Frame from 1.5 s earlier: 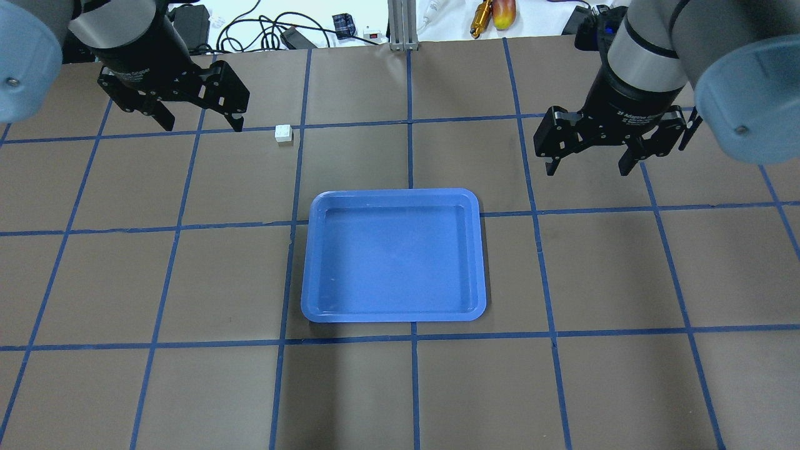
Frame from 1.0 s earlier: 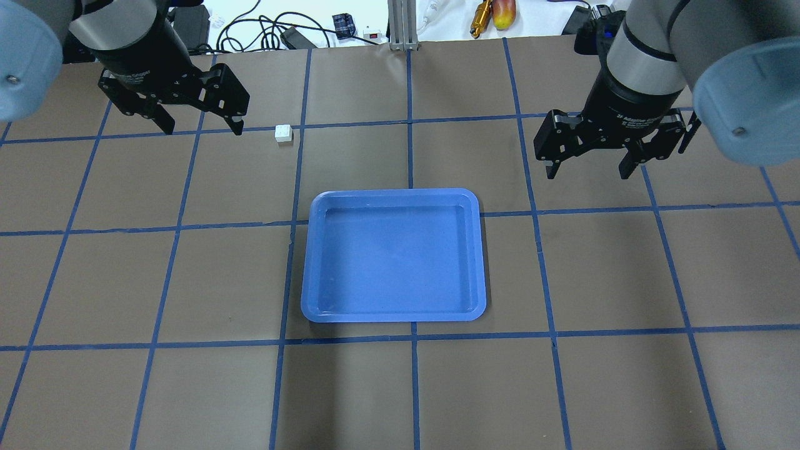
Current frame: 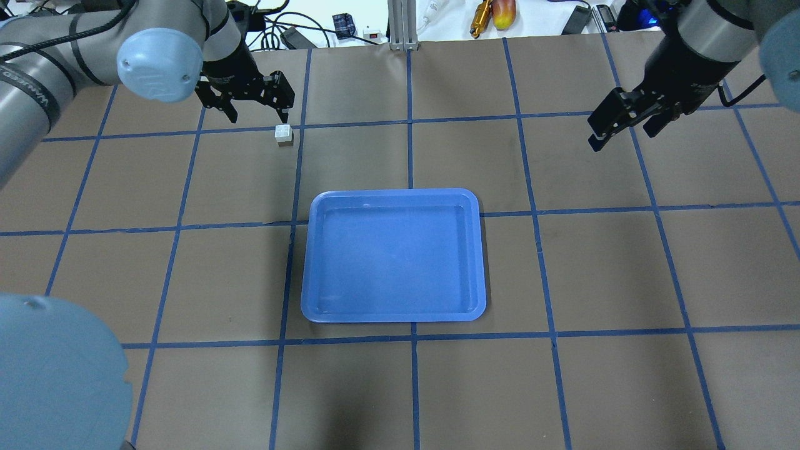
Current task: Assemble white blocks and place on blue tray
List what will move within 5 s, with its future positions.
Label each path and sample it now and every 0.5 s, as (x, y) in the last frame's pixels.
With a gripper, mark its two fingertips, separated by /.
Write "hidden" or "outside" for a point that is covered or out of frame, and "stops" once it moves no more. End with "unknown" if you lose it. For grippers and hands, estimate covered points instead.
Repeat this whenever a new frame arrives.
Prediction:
white block: (284, 134) (284, 134) (284, 134) (284, 134) (282, 133) (281, 132) (281, 132) (292, 145) (320, 169) (350, 211) (377, 239)
robot's left gripper: (238, 120)/(284, 120) (258, 128)/(299, 128) (267, 137)/(306, 134) (269, 131)/(305, 132) (274, 132)/(300, 133) (274, 132)/(288, 132) (273, 130)/(288, 130) (286, 147)/(301, 147) (314, 171)/(331, 171) (341, 212)/(358, 212) (372, 243)/(389, 241)
robot's right gripper: (596, 145)/(645, 133) (655, 133)/(678, 104) (672, 140)/(678, 109) (670, 139)/(673, 106) (661, 138)/(657, 103) (658, 132)/(652, 99) (642, 131)/(634, 99) (635, 131)/(623, 100) (628, 134)/(616, 102) (625, 134)/(615, 104) (621, 131)/(614, 110)

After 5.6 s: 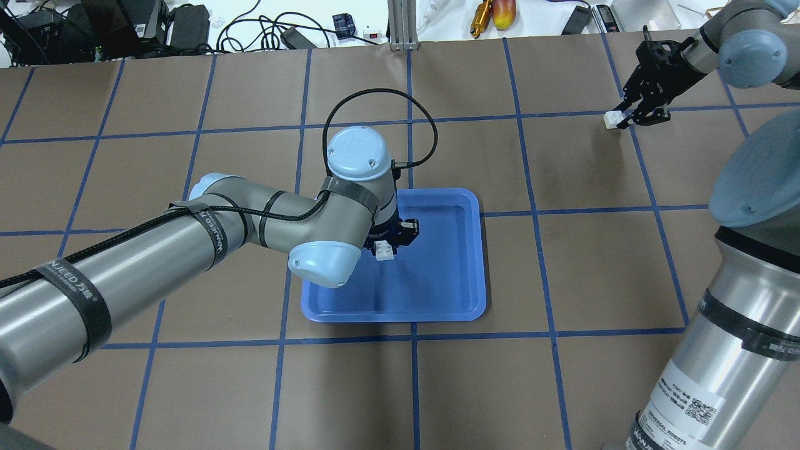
white block: (614, 119) (592, 112) (553, 122) (516, 150) (484, 191) (459, 214) (435, 234) (421, 243) (412, 244) (408, 246) (404, 249)
robot's left gripper: (376, 251)/(393, 250) (377, 255)/(394, 253) (371, 252)/(399, 249) (349, 225)/(384, 219) (322, 220)/(355, 212) (314, 225)/(346, 218) (326, 232)/(342, 228) (339, 238)/(348, 236) (343, 245)/(352, 243) stops
robot's right gripper: (618, 126)/(614, 114) (602, 119)/(597, 107) (557, 129)/(553, 117) (517, 159)/(515, 145) (488, 203)/(488, 187) (457, 228)/(455, 212) (439, 243)/(437, 227) (425, 251)/(423, 235) (416, 252)/(414, 236) (411, 254)/(410, 238) (407, 258)/(406, 242)

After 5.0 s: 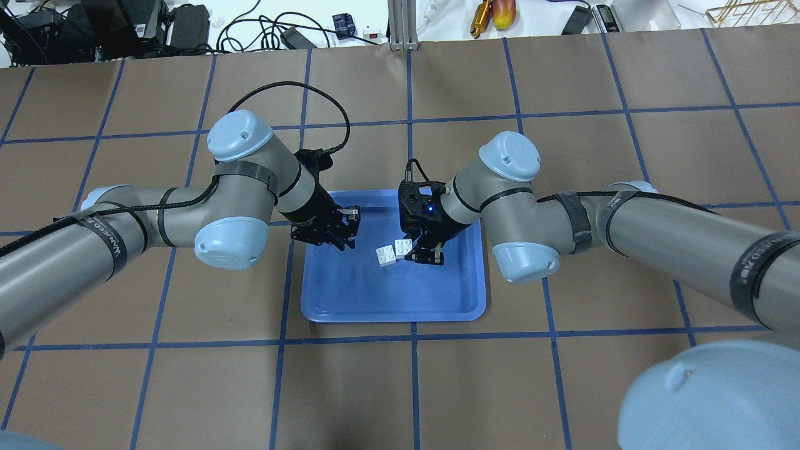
robot's left gripper: (345, 247)/(353, 245) (345, 248)/(354, 246) (346, 249)/(355, 246) (346, 249)/(355, 246) (346, 249)/(355, 247) (351, 249)/(360, 247) (354, 252)/(363, 250) (362, 252)/(368, 250) (365, 254)/(369, 253) stops
robot's right gripper: (408, 258)/(406, 242) (407, 261)/(405, 245) (407, 263)/(406, 246) (408, 265)/(408, 249) (405, 271)/(406, 250) (405, 275)/(409, 237) (412, 268)/(422, 230) (432, 246)/(457, 214) (454, 203)/(499, 188) (493, 174)/(548, 171) (517, 158)/(576, 161)

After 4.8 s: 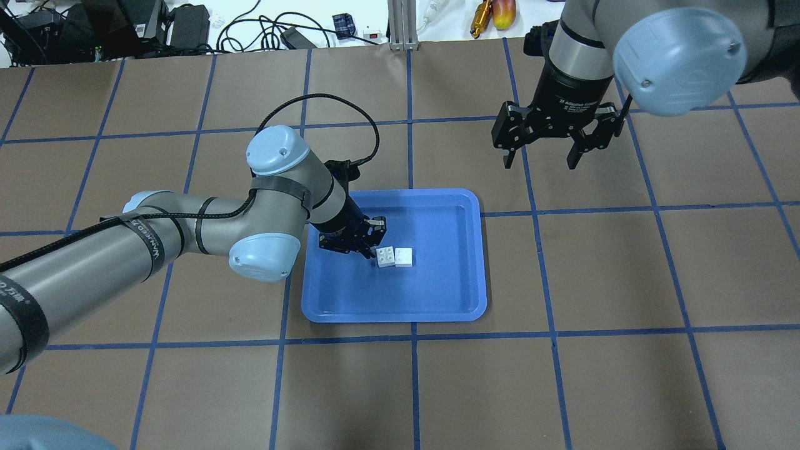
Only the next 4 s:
robot's left gripper: (370, 255)/(374, 254) (373, 257)/(377, 256) (376, 258)/(380, 257) (373, 240)/(377, 239) (339, 200)/(347, 199) (277, 166)/(287, 166) (222, 143)/(263, 144) (178, 130)/(242, 131) (170, 132)/(234, 132)
robot's right gripper: (508, 164)/(567, 166) (538, 143)/(598, 149) (556, 137)/(618, 142) (563, 137)/(629, 142) (572, 140)/(643, 146) (578, 150)/(652, 156) stops

